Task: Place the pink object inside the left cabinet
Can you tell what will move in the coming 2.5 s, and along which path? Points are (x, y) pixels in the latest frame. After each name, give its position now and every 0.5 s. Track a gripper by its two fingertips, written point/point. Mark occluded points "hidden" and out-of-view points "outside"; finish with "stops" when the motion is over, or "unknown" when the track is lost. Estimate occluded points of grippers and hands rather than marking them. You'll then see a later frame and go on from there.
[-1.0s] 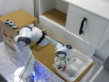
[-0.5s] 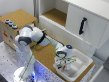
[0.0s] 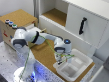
pink block: (67, 60) hidden (57, 32) (54, 25) hidden hidden
gripper: (68, 60)/(68, 57) (64, 44)/(63, 42) (58, 31)/(56, 29) (55, 23)/(53, 22) (55, 18)/(53, 17) (55, 17)/(53, 16)

